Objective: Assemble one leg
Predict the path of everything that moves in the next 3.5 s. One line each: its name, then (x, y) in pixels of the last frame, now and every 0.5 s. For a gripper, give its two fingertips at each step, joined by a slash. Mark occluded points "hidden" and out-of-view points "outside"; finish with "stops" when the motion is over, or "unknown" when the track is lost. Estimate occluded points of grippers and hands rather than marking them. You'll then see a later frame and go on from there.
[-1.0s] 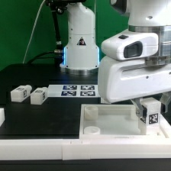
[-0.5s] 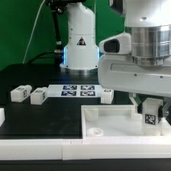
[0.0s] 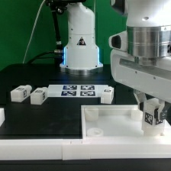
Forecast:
white table leg with tags: (154, 118) (153, 118) (154, 118) (153, 118) (151, 118) (147, 117) (144, 116) (146, 116)
white square tabletop: (123, 126) (123, 126) (123, 126) (123, 126) (121, 125) (116, 122) (114, 122) (117, 123)
gripper: (147, 111)/(158, 116) (142, 109)/(166, 119) (141, 110)/outside (137, 114)/(167, 110) (145, 113)/(159, 111) (141, 111)/(157, 113) (132, 107)/(145, 113) (127, 105)/(153, 117)

